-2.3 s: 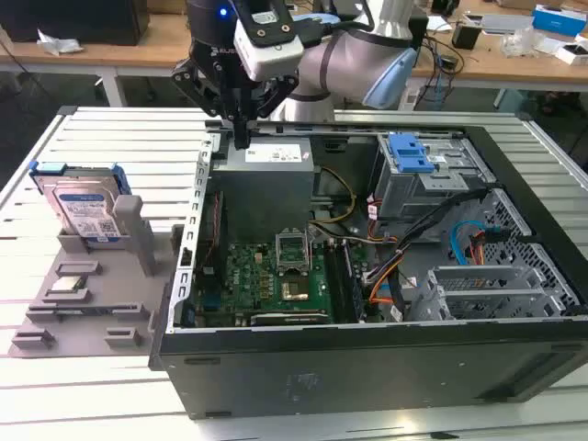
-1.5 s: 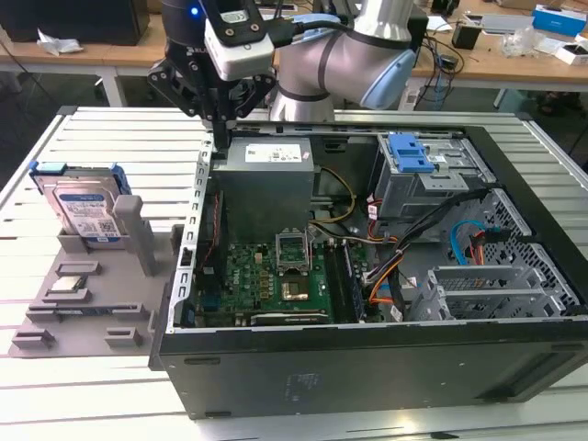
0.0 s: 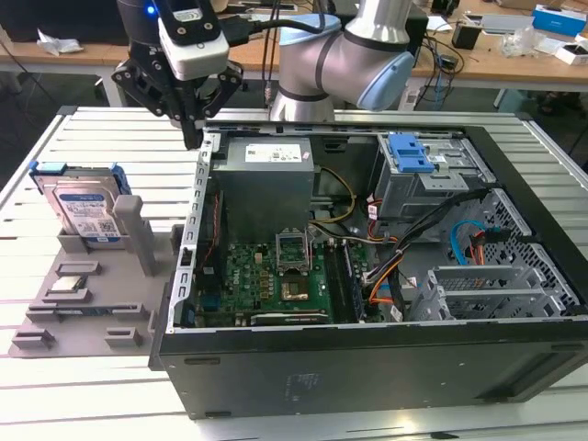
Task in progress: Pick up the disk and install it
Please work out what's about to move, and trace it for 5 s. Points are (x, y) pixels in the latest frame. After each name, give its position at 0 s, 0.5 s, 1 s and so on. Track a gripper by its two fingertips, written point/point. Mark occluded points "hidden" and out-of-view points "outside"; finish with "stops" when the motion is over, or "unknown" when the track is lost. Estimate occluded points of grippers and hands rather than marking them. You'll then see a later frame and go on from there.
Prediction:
black robot gripper: (190, 149)/(197, 148) (183, 149)/(189, 148) (173, 149)/(180, 148) (164, 149)/(171, 148) (154, 149)/(160, 148) (139, 149)/(146, 148) (126, 149)/(133, 148) (114, 149)/(122, 148) (104, 149)/(112, 148) (94, 149)/(102, 147) (84, 149)/(92, 147)

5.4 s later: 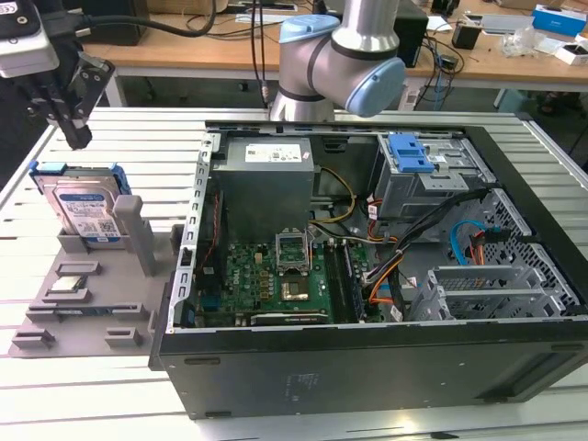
black robot gripper: (76, 149)/(84, 147) (66, 149)/(73, 147) (56, 149)/(63, 147) (49, 149)/(56, 147) (41, 148)/(48, 147) (32, 148)/(40, 146) (25, 148)/(32, 146) (18, 149)/(25, 147) (11, 149)/(18, 147) stops

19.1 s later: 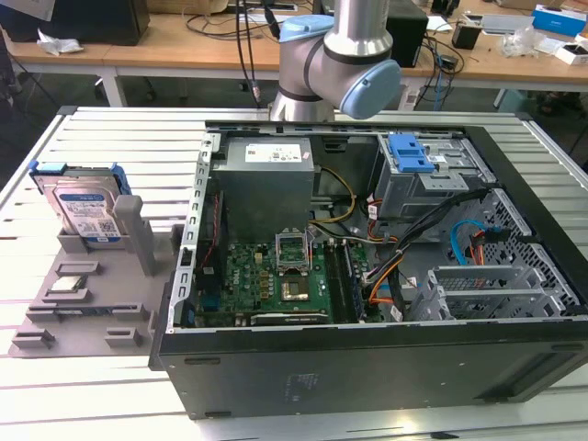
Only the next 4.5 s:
black robot gripper: (10, 150)/(14, 145) (11, 146)/(19, 137) (12, 143)/(24, 128) (13, 139)/(28, 119) (14, 140)/(32, 117) (17, 143)/(34, 120) (19, 146)/(37, 122) (21, 149)/(39, 125) (24, 154)/(42, 130) (28, 161)/(46, 136)

